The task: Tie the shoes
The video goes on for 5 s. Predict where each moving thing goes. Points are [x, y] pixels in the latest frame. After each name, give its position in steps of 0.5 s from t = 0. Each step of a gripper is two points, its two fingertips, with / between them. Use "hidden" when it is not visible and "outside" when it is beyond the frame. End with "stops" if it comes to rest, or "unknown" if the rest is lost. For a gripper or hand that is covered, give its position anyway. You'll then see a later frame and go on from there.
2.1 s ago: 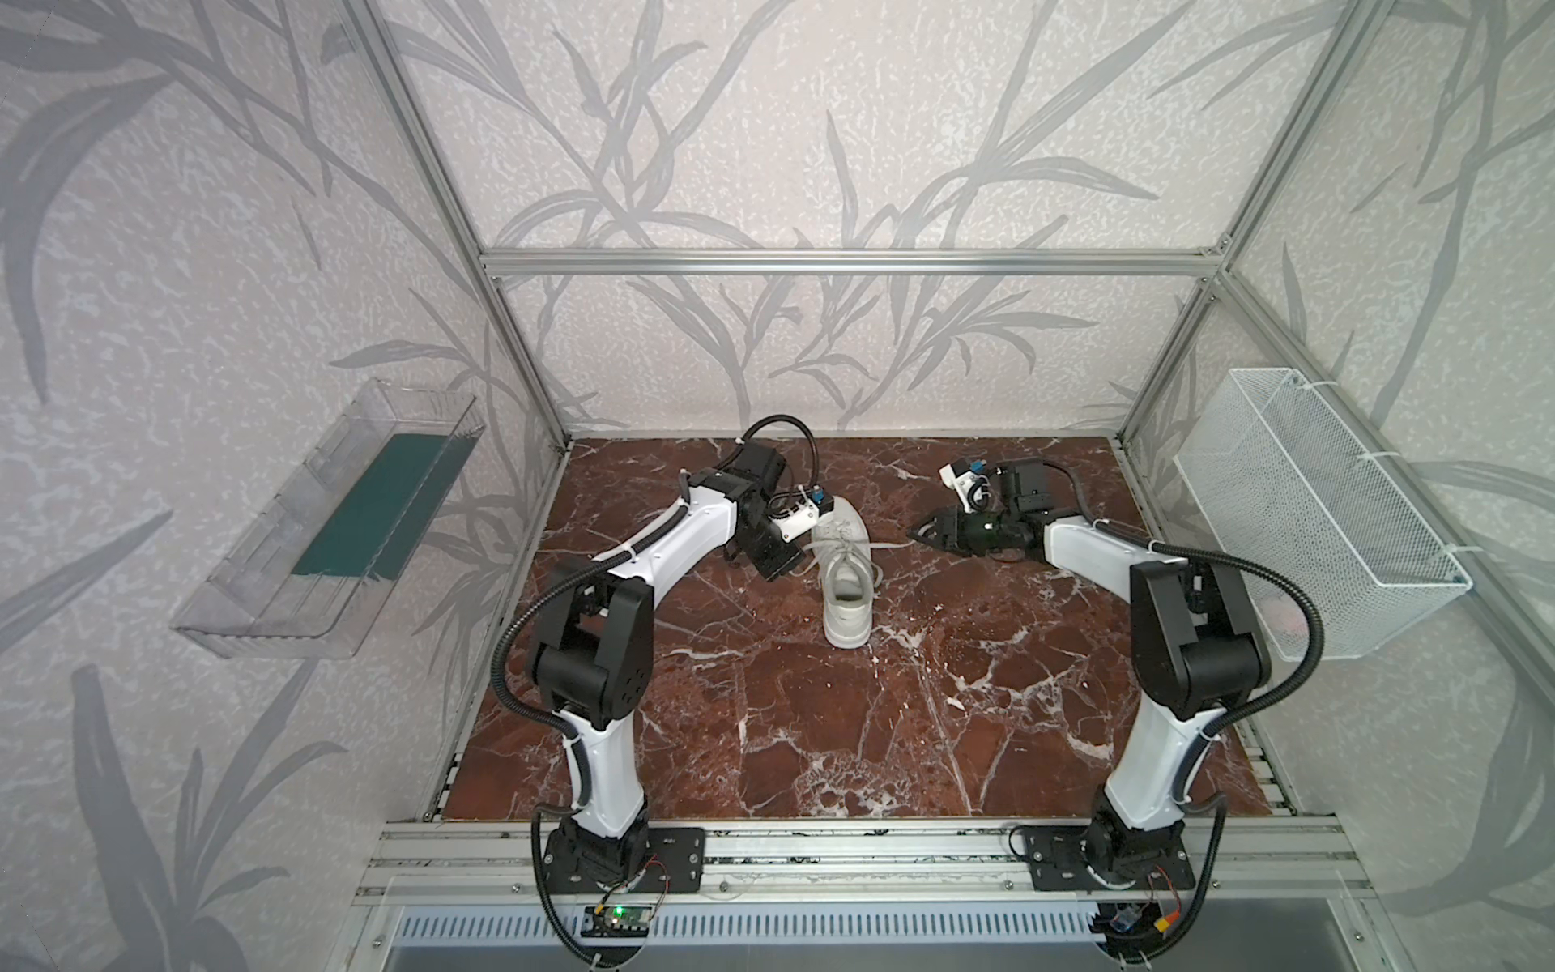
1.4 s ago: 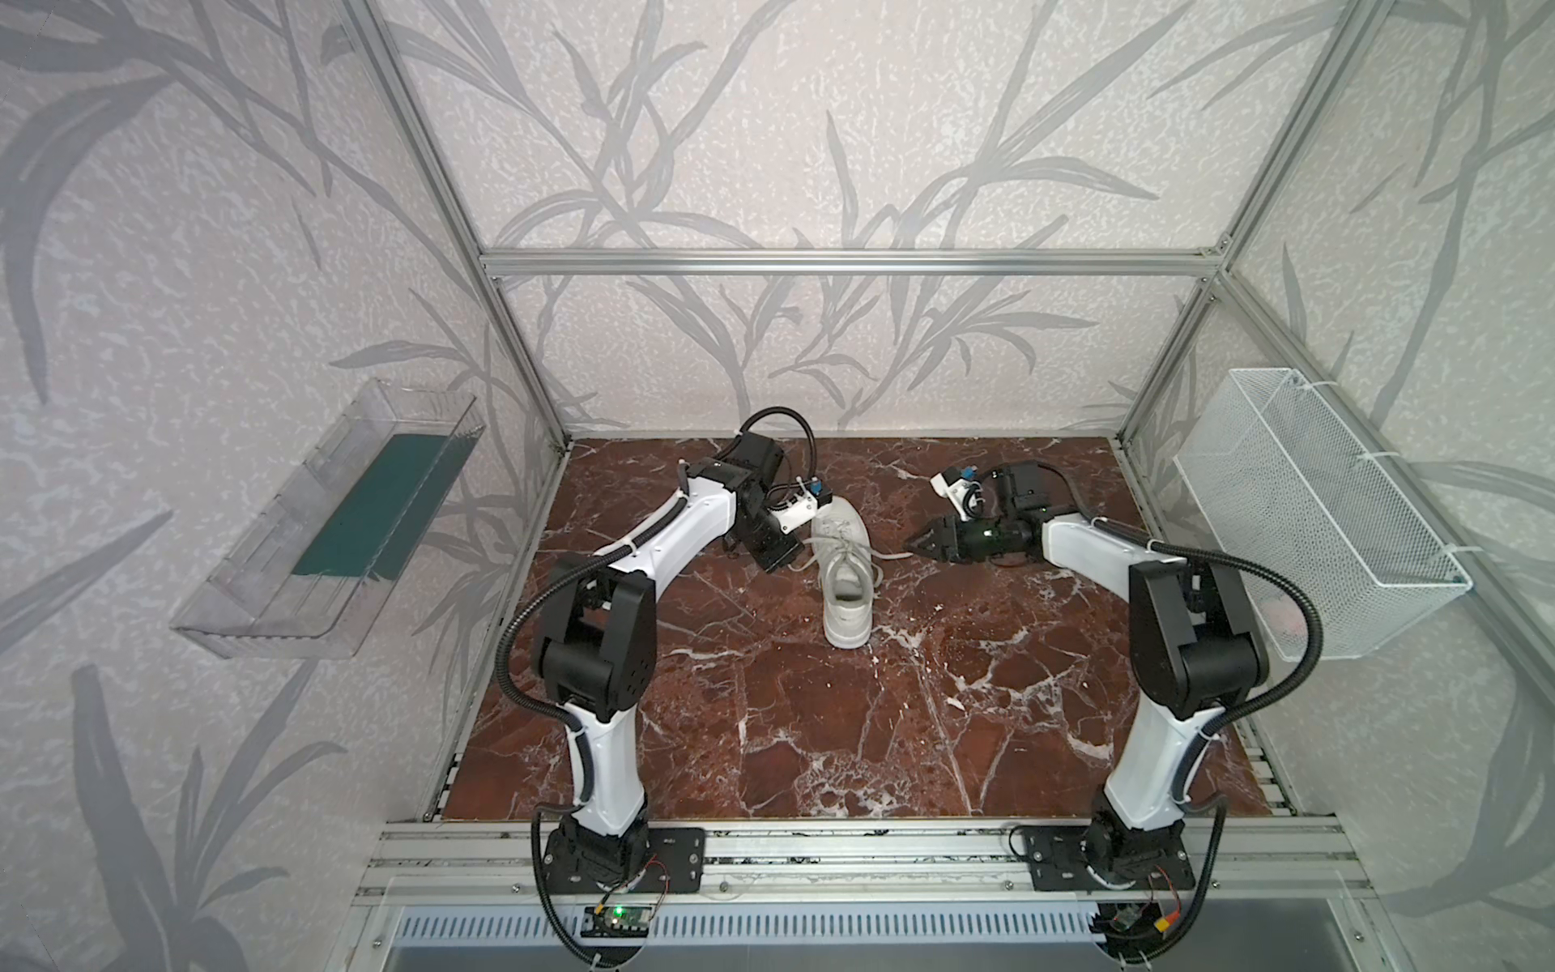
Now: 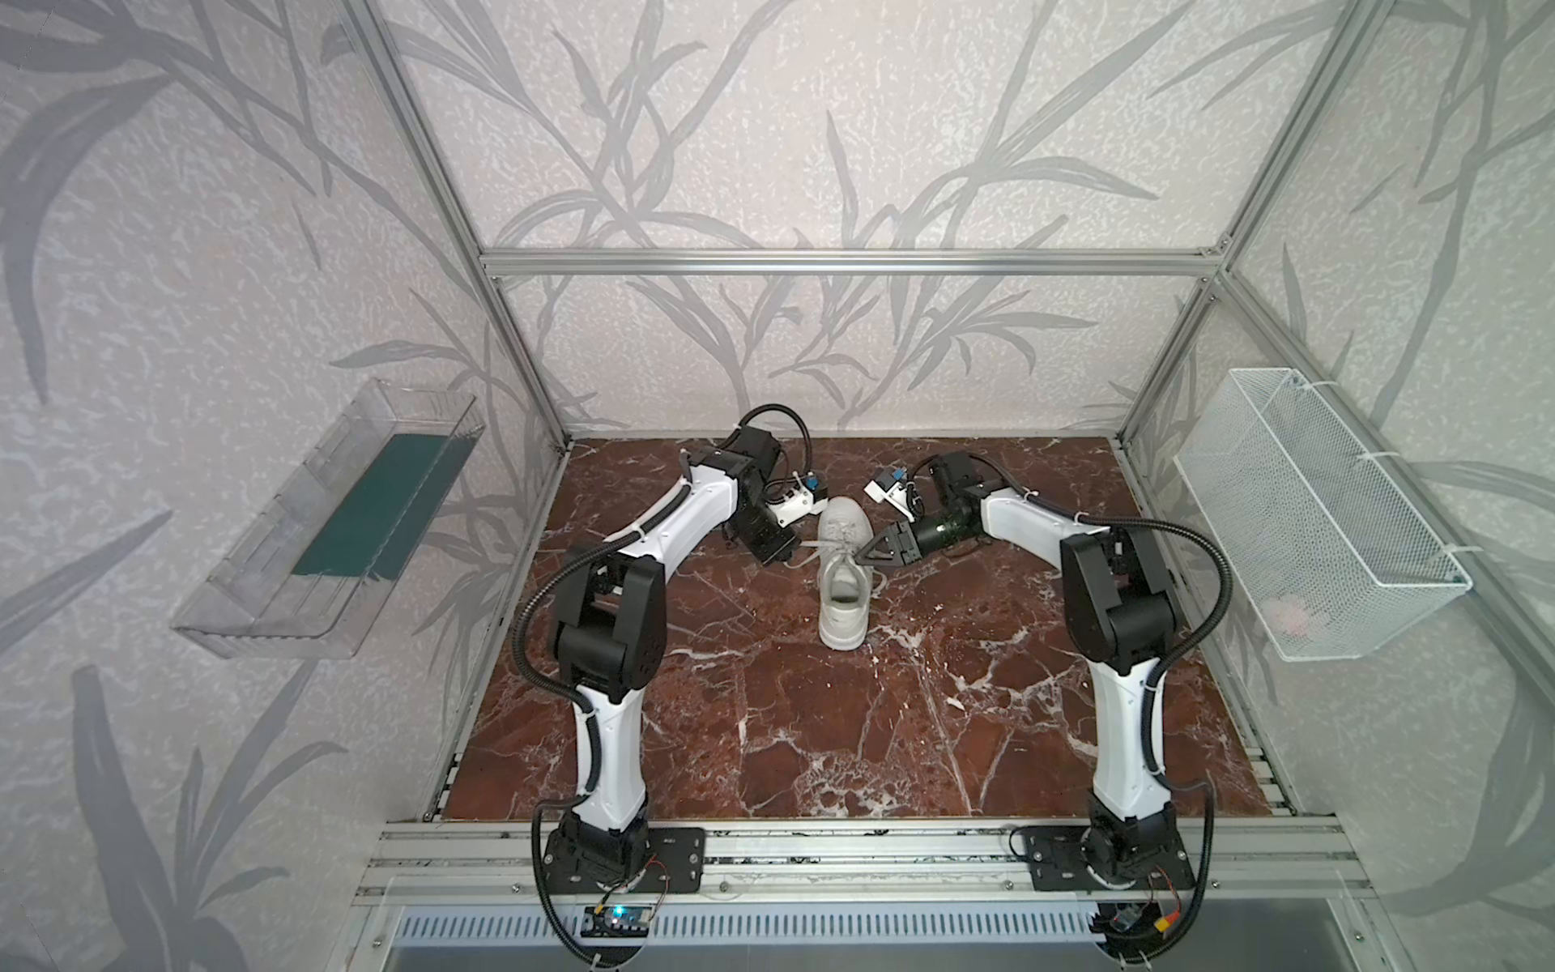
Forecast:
robot's left gripper: [791, 557]/[791, 557] [793, 557]/[793, 557] [794, 542]/[802, 557] [824, 527]/[829, 542] [837, 528]/[841, 542] [843, 542]/[845, 547] [842, 545]/[842, 545] [837, 541]/[837, 541] stops
robot's right gripper: [855, 561]/[858, 560] [858, 562]/[859, 562] [860, 562]/[860, 562] [861, 562]/[862, 562] [861, 564]/[861, 564] [861, 564]/[861, 564] [863, 562]/[863, 562] [866, 566]/[866, 566] [870, 574]/[870, 574] [877, 580]/[877, 580] [881, 583]/[881, 583]

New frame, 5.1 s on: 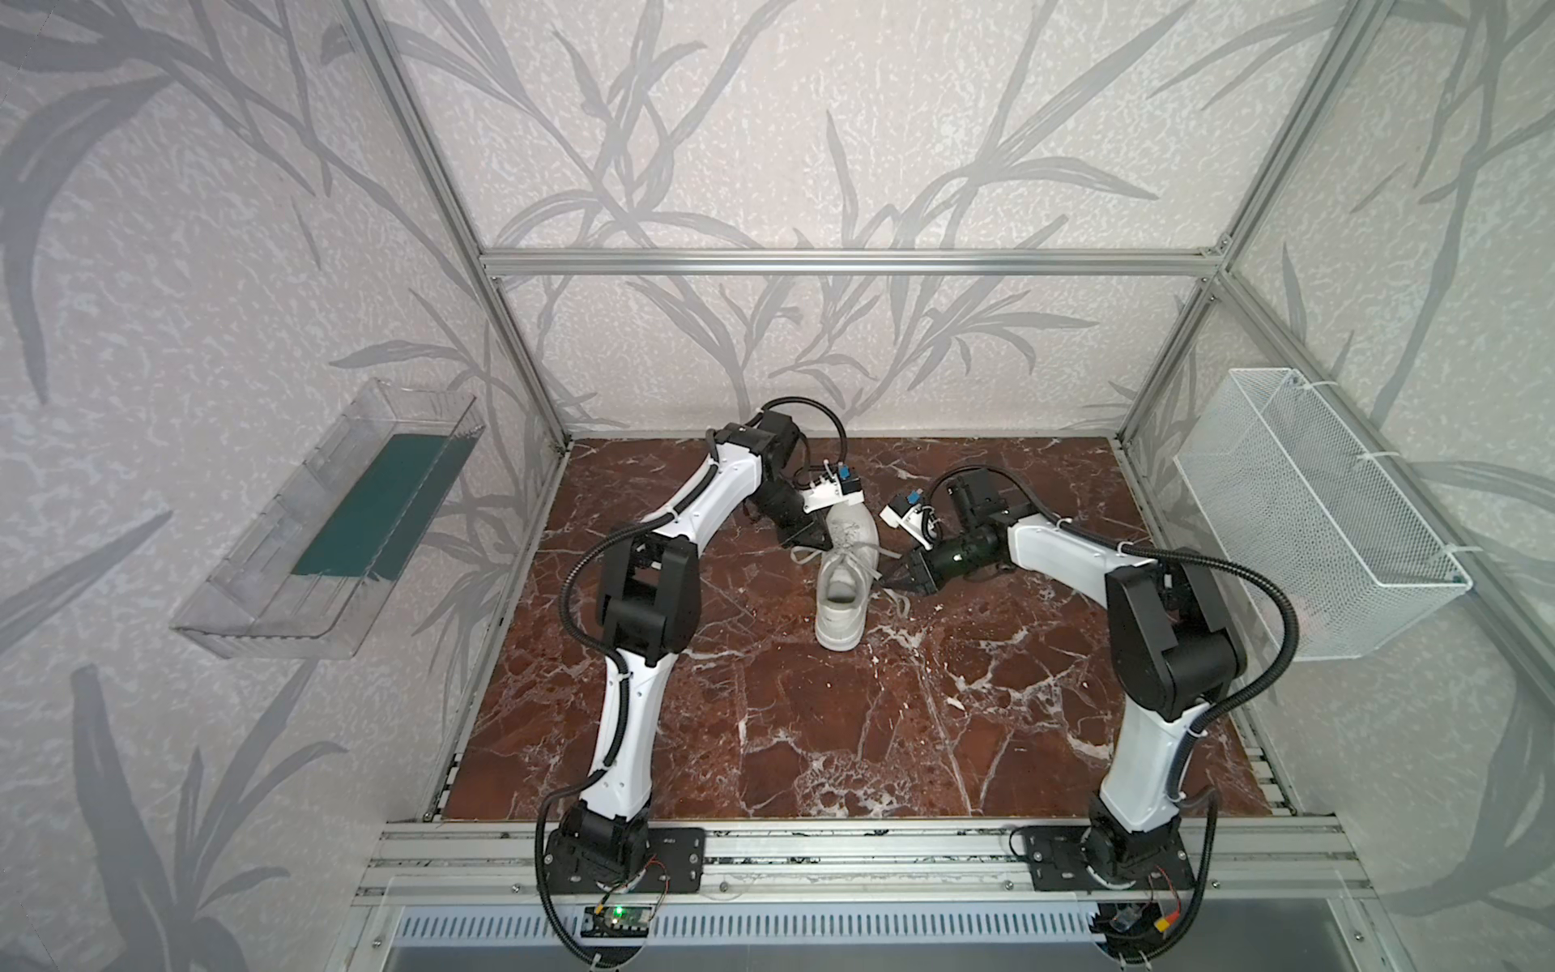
robot's left gripper: [828, 544]/[828, 544] [828, 546]/[828, 546] [825, 546]/[827, 551] [807, 551]/[814, 566] [823, 579]/[832, 595] [808, 548]/[818, 558] [832, 536]/[841, 545] [835, 548]/[843, 556] stops
robot's right gripper: [882, 584]/[883, 584] [886, 585]/[886, 585] [880, 582]/[886, 577] [884, 574]/[895, 567] [889, 573]/[901, 565] [888, 562]/[900, 554] stops

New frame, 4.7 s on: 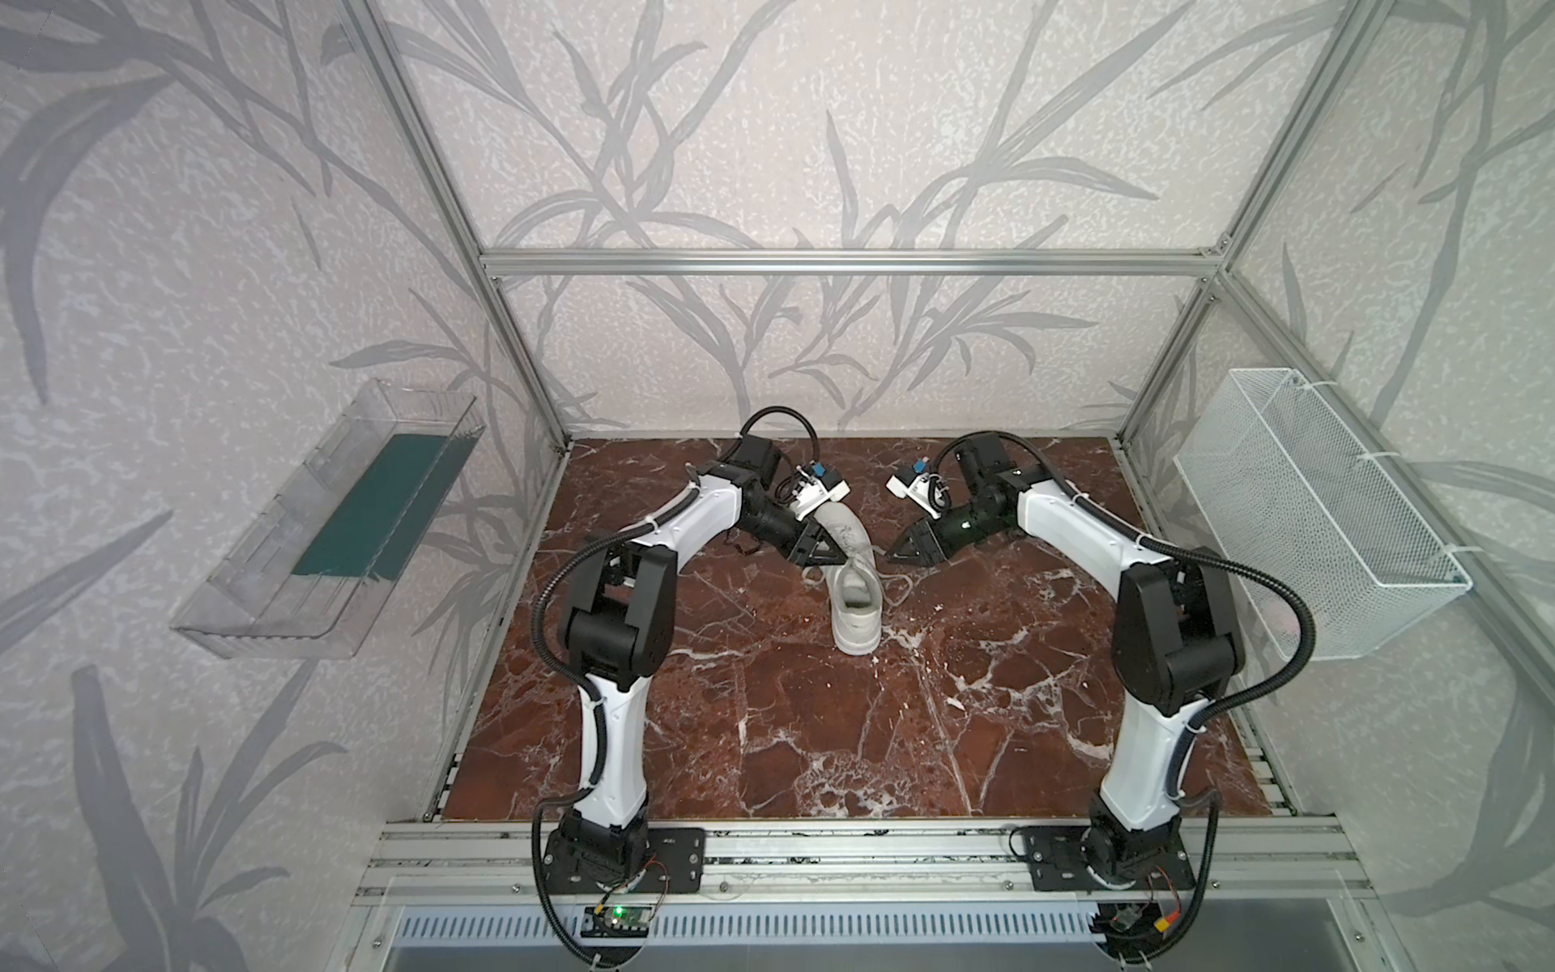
robot's left gripper: [840, 552]/[847, 559] [841, 557]/[841, 557] [837, 559]/[837, 559] [832, 559]/[832, 559] [824, 567]/[824, 567] [811, 579]/[811, 579] [802, 588]/[802, 588] [798, 595]/[798, 595] [796, 598]/[796, 598] [796, 603]/[796, 603] [786, 586]/[800, 589]
robot's right gripper: [887, 558]/[896, 552] [872, 554]/[880, 548] [850, 551]/[857, 548] stops

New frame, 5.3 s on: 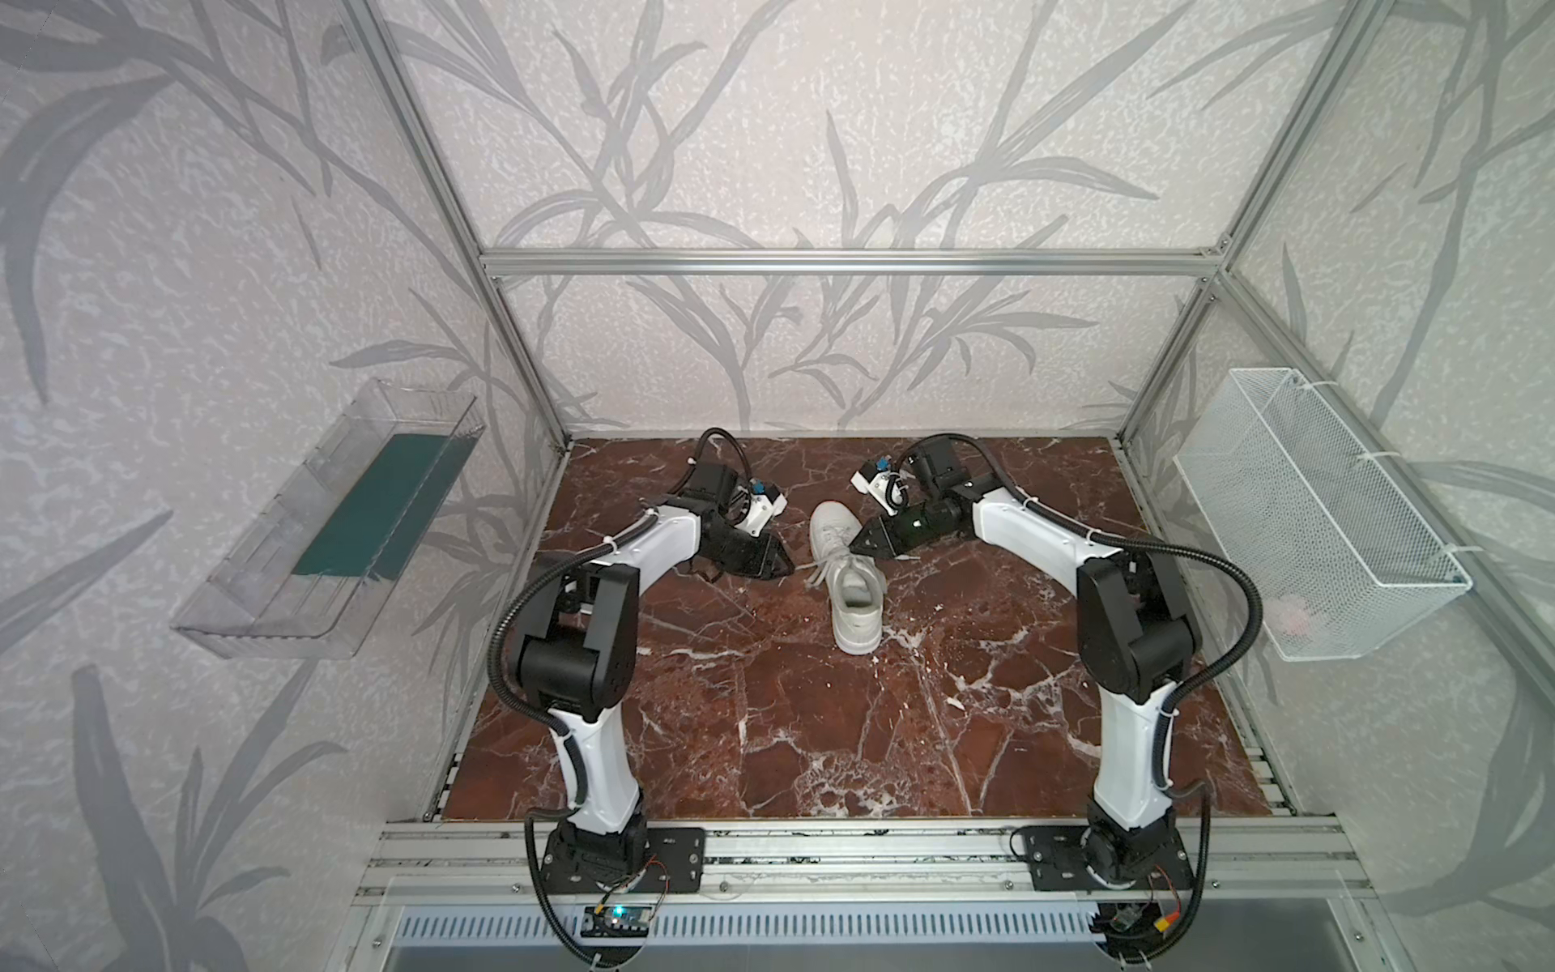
robot's left gripper: [783, 568]/[796, 569] [773, 553]/[793, 559] [731, 553]/[760, 557] [784, 553]/[802, 561] [815, 562]/[825, 566] [821, 570]/[829, 573] [825, 578]/[825, 578] [807, 577]/[808, 577] [803, 583]/[803, 583] [793, 582]/[793, 582] [787, 591]/[787, 592]

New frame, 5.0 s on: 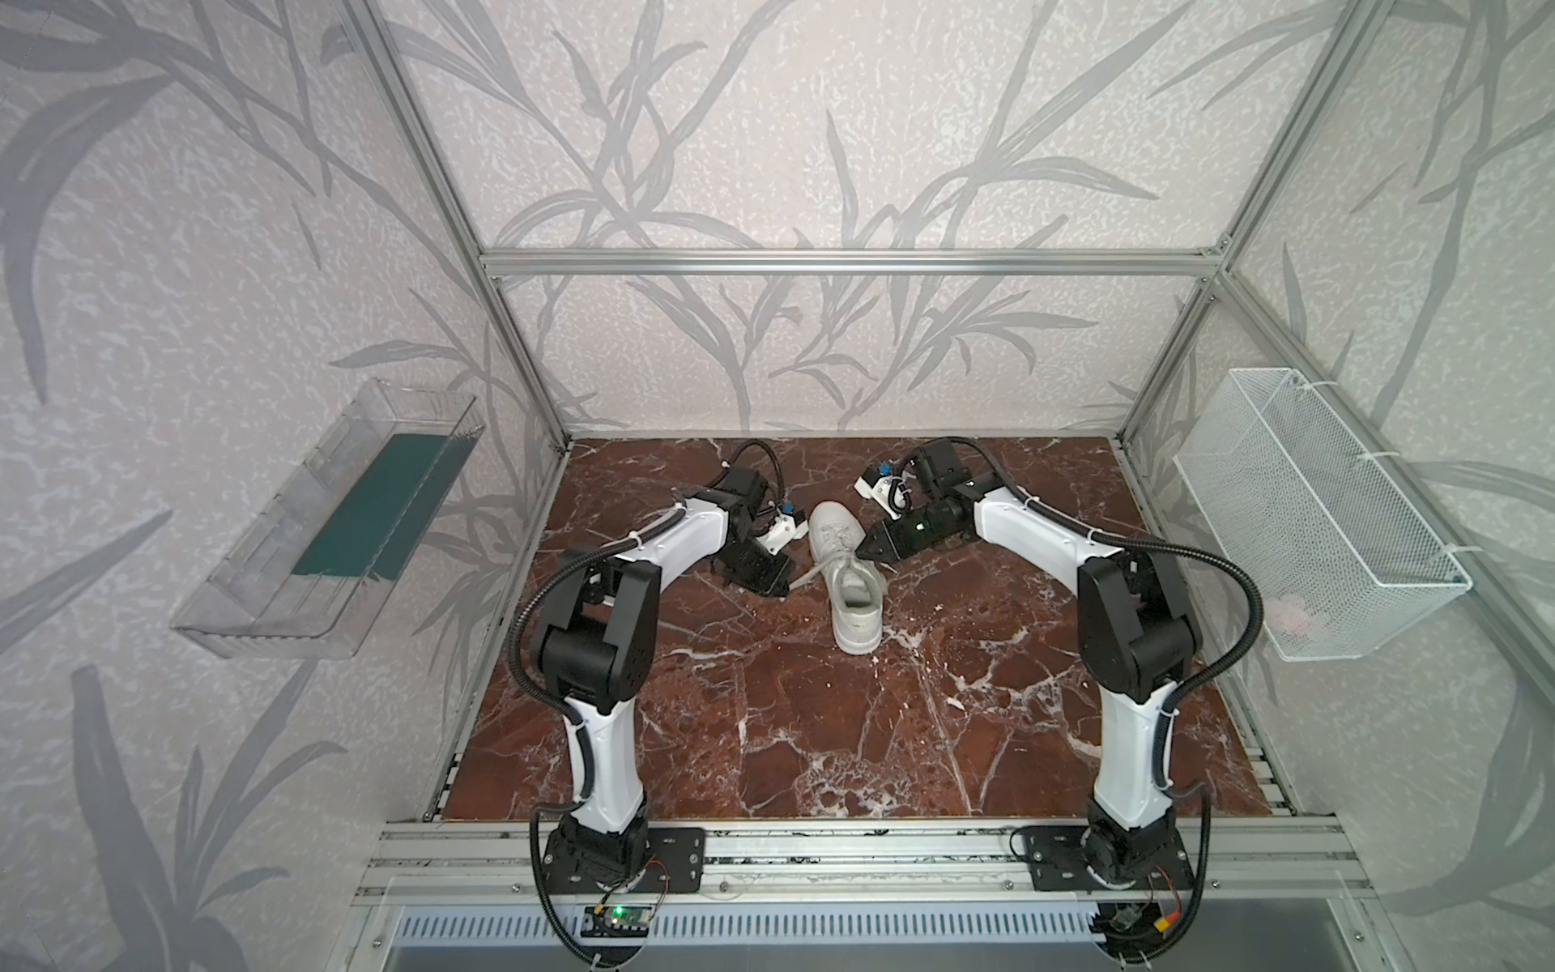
robot's left gripper: [787, 591]/[787, 592] [772, 572]/[810, 589] [689, 517]/[738, 523] [613, 532]/[674, 528] [610, 579]/[670, 572] [613, 558]/[671, 551] [612, 564]/[670, 556] [612, 588]/[671, 581] [610, 582]/[668, 575] [614, 564]/[671, 558] [612, 569]/[669, 561]
robot's right gripper: [856, 555]/[861, 553] [850, 556]/[866, 550] [883, 556]/[919, 542] [960, 557]/[1016, 545] [1012, 569]/[1072, 566] [1002, 580]/[1059, 575] stops

